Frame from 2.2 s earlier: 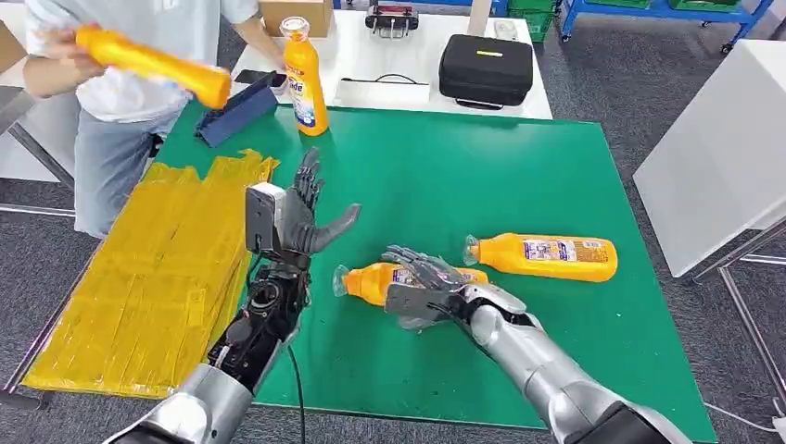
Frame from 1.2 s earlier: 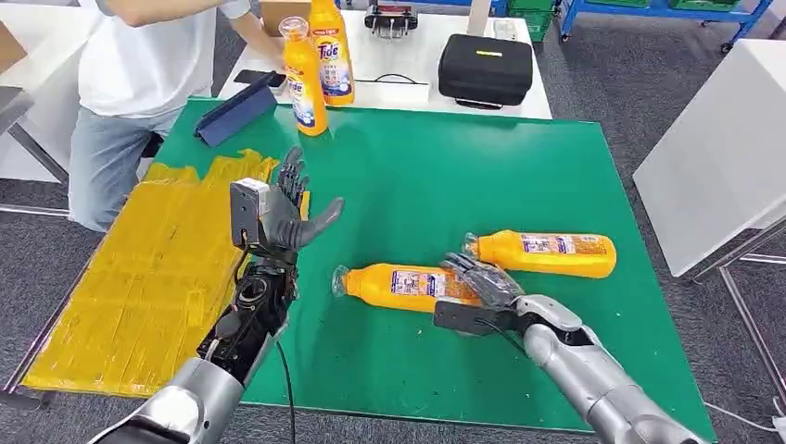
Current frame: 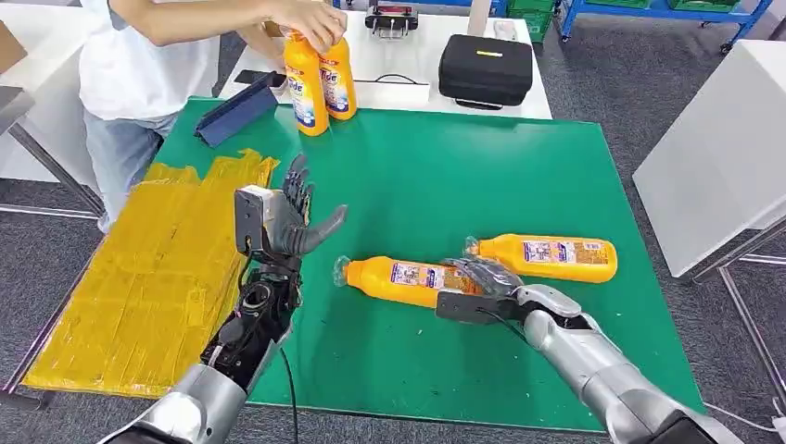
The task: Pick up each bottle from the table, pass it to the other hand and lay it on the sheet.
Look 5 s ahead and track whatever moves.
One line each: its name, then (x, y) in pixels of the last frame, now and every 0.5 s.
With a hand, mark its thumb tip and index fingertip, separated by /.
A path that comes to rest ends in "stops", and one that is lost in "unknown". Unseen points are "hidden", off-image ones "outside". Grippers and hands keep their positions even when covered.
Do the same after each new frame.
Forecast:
orange detergent bottle: (413, 281) (395, 258) (395, 228) (391, 201) (394, 197) (396, 198) (440, 197) (491, 204) (510, 212) (491, 212) (464, 211)
left robot hand: (345, 207)/(302, 156) (332, 206)/(285, 159) (327, 195)/(280, 148) (323, 193)/(283, 158) (352, 204)/(322, 166) (323, 183)/(279, 151) (313, 181)/(270, 149) (315, 184)/(274, 151) (340, 197)/(315, 156) (379, 220)/(370, 166) (404, 240)/(393, 178)
right robot hand: (453, 312)/(442, 261) (442, 298)/(436, 243) (431, 277)/(440, 220) (425, 260)/(446, 198) (425, 255)/(451, 196) (424, 258)/(452, 199) (454, 264)/(497, 211) (491, 272)/(544, 227) (504, 279)/(556, 238) (490, 276)/(537, 234) (472, 274)/(513, 229)
human hand on the right: (281, 69)/(293, 71) (280, 67)/(292, 70) (263, 63)/(281, 60) (244, 79)/(266, 74) (263, 66)/(282, 64) (275, 67)/(290, 67) stops

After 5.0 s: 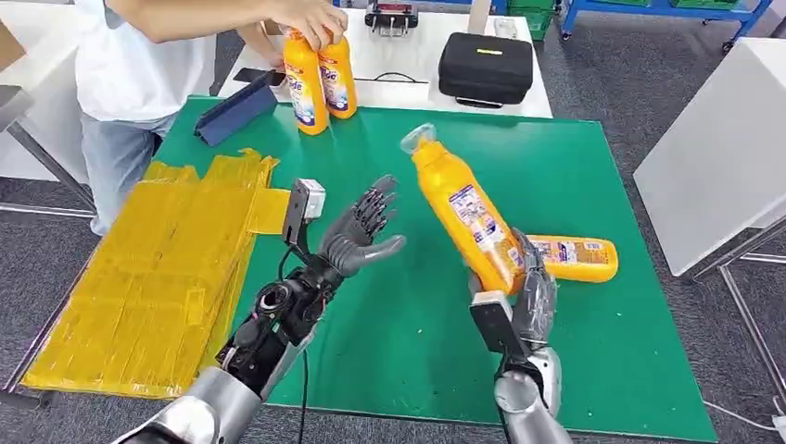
orange detergent bottle: (464, 211) (432, 196) (405, 196) (396, 201) (389, 204) (384, 204) (364, 192) (343, 181) (323, 169) (319, 192) (314, 214)
left robot hand: (404, 240)/(393, 178) (405, 231)/(389, 166) (414, 242)/(391, 185) (414, 232)/(386, 186) (413, 225)/(382, 187) (411, 223)/(379, 188) (394, 213)/(363, 178) (377, 204)/(346, 169) (360, 194)/(329, 159) (339, 209)/(320, 174) (317, 225)/(310, 188)
right robot hand: (472, 274)/(513, 229) (445, 260)/(483, 211) (425, 265)/(461, 210) (416, 267)/(450, 211) (410, 269)/(442, 213) (408, 270)/(440, 213) (402, 275)/(437, 213) (395, 280)/(435, 213) (389, 286)/(432, 212) (380, 286)/(420, 209) (370, 286)/(408, 205)
human hand on the right: (275, 67)/(290, 67) (275, 67)/(290, 67) (275, 67)/(290, 67) (275, 67)/(290, 67) (275, 67)/(290, 67) (275, 67)/(290, 67) (263, 70)/(281, 69) (251, 73)/(272, 70) (239, 76)/(263, 71) (253, 71)/(273, 68) (266, 66)/(284, 64)

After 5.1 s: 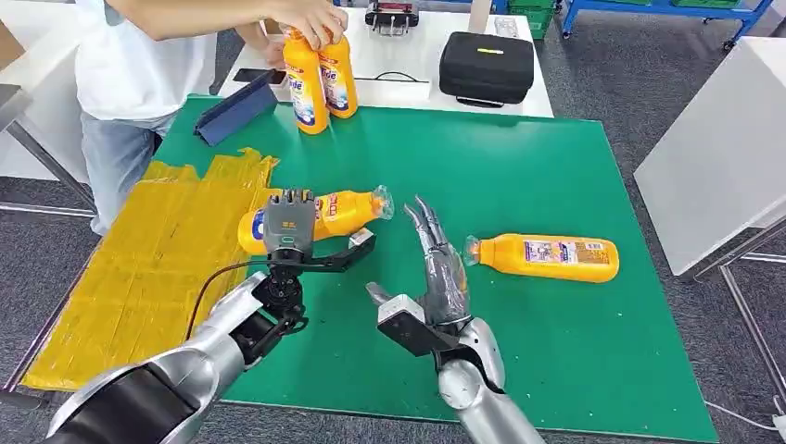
orange detergent bottle: (313, 218) (291, 233) (259, 242) (257, 241) (283, 231) (291, 233) (289, 239) (289, 239) (268, 176) (258, 113) (275, 108)
orange detergent bottle: (544, 256) (544, 256) (544, 256) (544, 256) (544, 256) (544, 256) (544, 256) (544, 256) (547, 255) (555, 252) (564, 251)
left robot hand: (313, 228)/(308, 191) (297, 241)/(296, 206) (272, 249)/(268, 214) (269, 245)/(256, 207) (301, 222)/(260, 184) (345, 217)/(306, 171) (387, 235)/(370, 181) (409, 255)/(394, 191) (402, 259)/(387, 194) stops
right robot hand: (368, 286)/(405, 205) (366, 287)/(403, 207) (365, 295)/(401, 214) (364, 300)/(401, 220) (366, 304)/(404, 224) (377, 294)/(420, 217) (396, 293)/(443, 221) (420, 286)/(468, 220) (492, 275)/(539, 231) (542, 265)/(587, 242) (538, 256)/(581, 222)
human hand on the left: (319, 39)/(346, 28) (319, 39)/(346, 28) (319, 39)/(346, 28) (319, 39)/(346, 28) (319, 39)/(346, 28) (317, 37)/(343, 26) (302, 59)/(322, 50) (273, 206)/(278, 228) (256, 153)/(271, 185) (252, 92)/(276, 131) (262, 74)/(282, 106)

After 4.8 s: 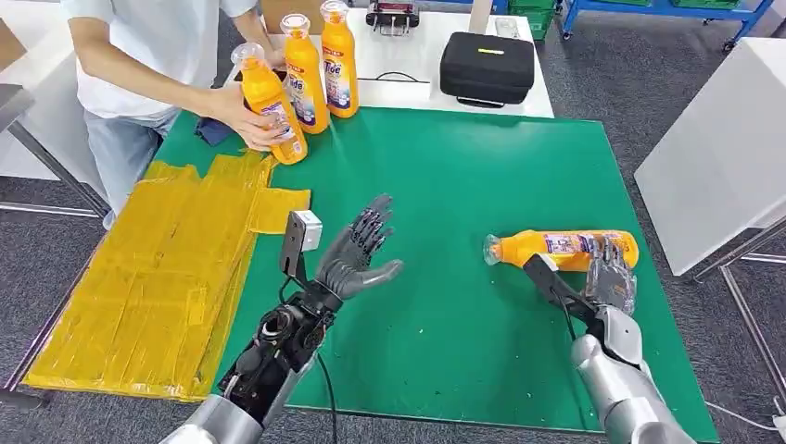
orange detergent bottle: (271, 107) (280, 110) (291, 102) (302, 93) (335, 79) (456, 47) (344, 15) (319, 4) (298, 5) (244, 83) (263, 98)
orange detergent bottle: (564, 250) (565, 253) (565, 250) (566, 247) (570, 246) (587, 250) (588, 255) (536, 249) (486, 251) (435, 264) (422, 282)
left robot hand: (402, 264)/(389, 196) (403, 265)/(389, 199) (402, 264)/(388, 199) (401, 263)/(388, 199) (400, 262)/(387, 199) (399, 260)/(386, 199) (400, 256)/(388, 194) (400, 251)/(387, 189) (400, 249)/(386, 185) (405, 245)/(389, 184) (411, 245)/(398, 182)
right robot hand: (549, 261)/(594, 238) (521, 248)/(560, 199) (524, 257)/(555, 205) (527, 267)/(549, 211) (534, 274)/(549, 217) (556, 270)/(567, 224) (556, 271)/(567, 224) (508, 269)/(515, 221) (462, 272)/(465, 227) (413, 285)/(415, 240) (405, 303)/(404, 251)
human hand on the left: (255, 90)/(285, 128) (273, 50)/(279, 74) (273, 45)/(284, 57) (273, 40)/(290, 40) (293, 32)/(312, 27) (393, 12)/(400, 26) outside outside outside (210, 40)/(227, 34) (238, 47)/(250, 58)

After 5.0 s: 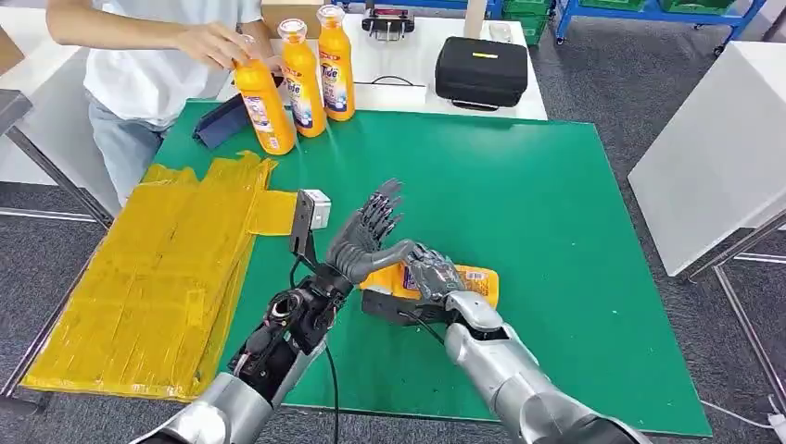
orange detergent bottle: (422, 282) (424, 281) (429, 280) (435, 278) (440, 266) (443, 267) (463, 244) (478, 235) (485, 217) (472, 202) (427, 207)
left robot hand: (411, 245)/(398, 182) (404, 245)/(390, 184) (397, 243)/(382, 184) (390, 240)/(374, 183) (378, 228)/(351, 180) (338, 209)/(305, 169) (338, 207)/(306, 169) (340, 209)/(308, 170) (361, 213)/(335, 169) (378, 216)/(354, 164) (386, 220)/(362, 163)
right robot hand: (405, 303)/(404, 251) (406, 303)/(413, 249) (413, 301)/(420, 250) (423, 299)/(426, 254) (431, 291)/(435, 242) (438, 297)/(442, 239) (451, 275)/(468, 216) (464, 266)/(489, 206) (475, 251)/(501, 195) (464, 235)/(493, 185) (426, 243)/(447, 188)
human hand on the left: (238, 47)/(250, 58) (242, 45)/(251, 58) (245, 46)/(254, 61) (248, 48)/(259, 65) (252, 33)/(260, 52) (254, 34)/(252, 59) (141, 153)/(112, 164) (135, 184)/(103, 206) (141, 186)/(115, 208) (147, 182)/(123, 205) (152, 173)/(131, 195)

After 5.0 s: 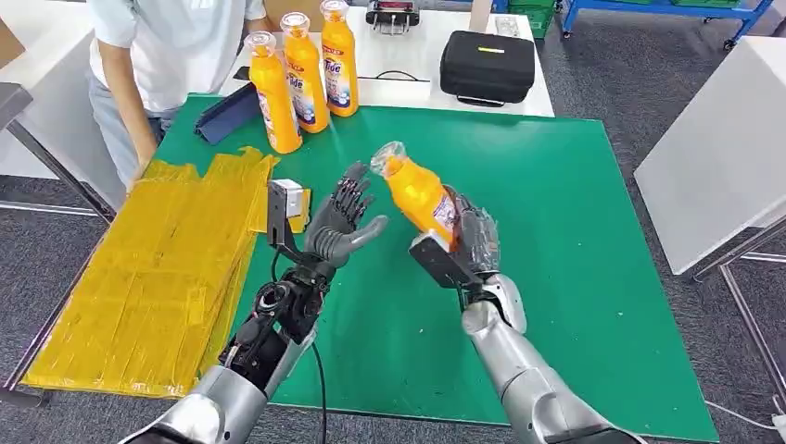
orange detergent bottle: (427, 207) (387, 220) (392, 226) (395, 230) (394, 231) (389, 231) (356, 221) (311, 197) (292, 179) (284, 221) (268, 243)
left robot hand: (386, 220)/(362, 163) (387, 224)/(364, 175) (398, 233)/(379, 181) (406, 239)/(392, 184) (407, 242)/(397, 186) (401, 240)/(390, 186) (372, 225)/(354, 181) (340, 203)/(318, 166) (333, 193)/(321, 143) (326, 231)/(330, 196) (310, 251)/(318, 220)
right robot hand: (426, 243)/(447, 188) (383, 259)/(407, 201) (386, 264)/(415, 210) (388, 268)/(420, 215) (387, 270)/(419, 215) (385, 279)/(413, 215) (380, 299)/(402, 221) (373, 313)/(393, 231) (364, 319)/(381, 234) (360, 314)/(374, 227) (356, 308)/(366, 220)

